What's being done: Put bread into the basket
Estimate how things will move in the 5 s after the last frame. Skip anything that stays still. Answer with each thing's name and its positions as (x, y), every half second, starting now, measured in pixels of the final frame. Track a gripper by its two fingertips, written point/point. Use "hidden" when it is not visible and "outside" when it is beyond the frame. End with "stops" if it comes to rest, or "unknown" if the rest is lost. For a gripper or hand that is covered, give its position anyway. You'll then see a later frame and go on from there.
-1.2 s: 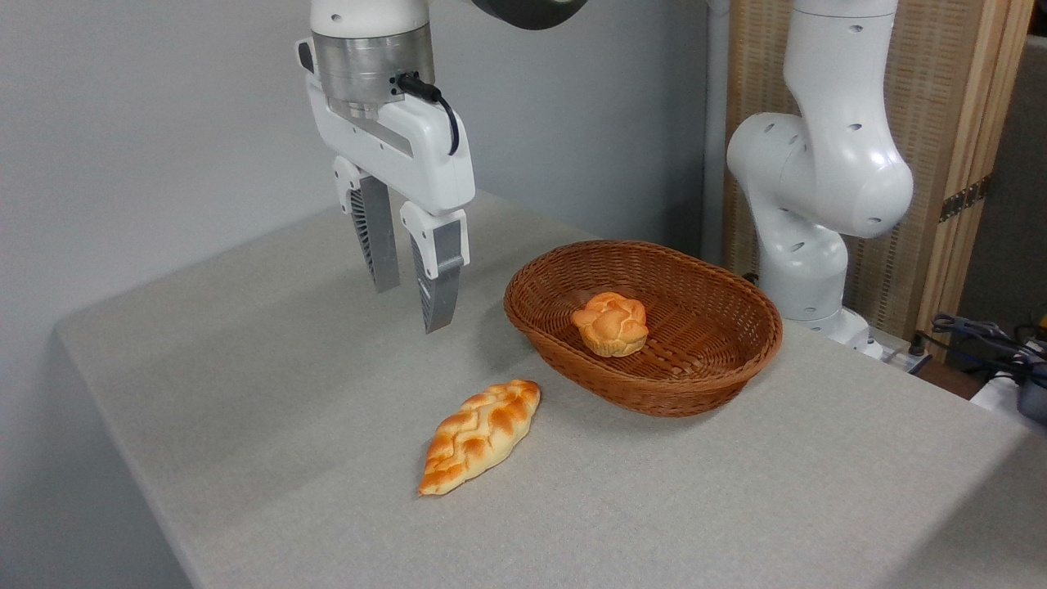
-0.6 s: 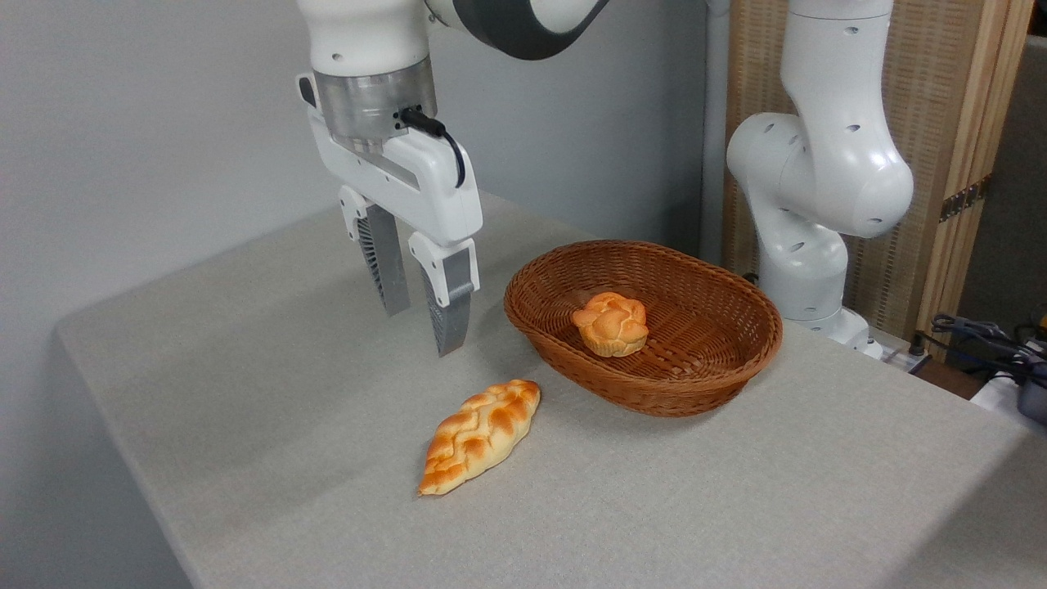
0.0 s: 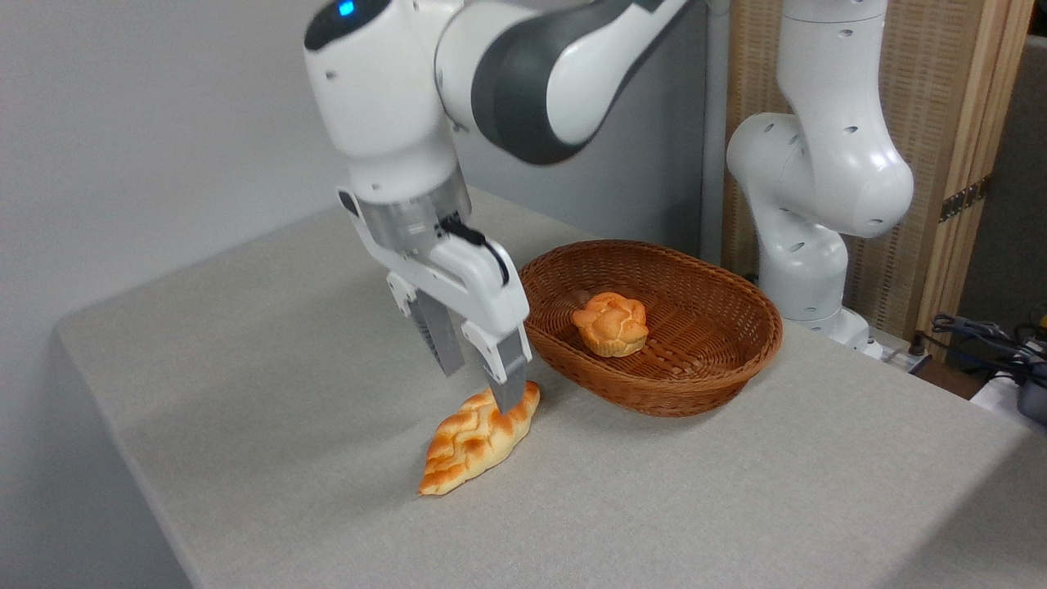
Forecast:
long braided bread loaf: (479, 435) (479, 435) (479, 435) (465, 430) (472, 377) (494, 294) (550, 268) (568, 259) (566, 267) (561, 281) (561, 281)
robot gripper: (452, 375)/(507, 412) (459, 410)/(507, 442) (462, 422)/(503, 448) (451, 415)/(484, 436) (459, 362)/(487, 381) (483, 281)/(509, 299) (539, 262)/(562, 275) (558, 255)/(582, 267) (525, 256)/(554, 276) (466, 259)/(504, 291) (399, 294)/(448, 337)

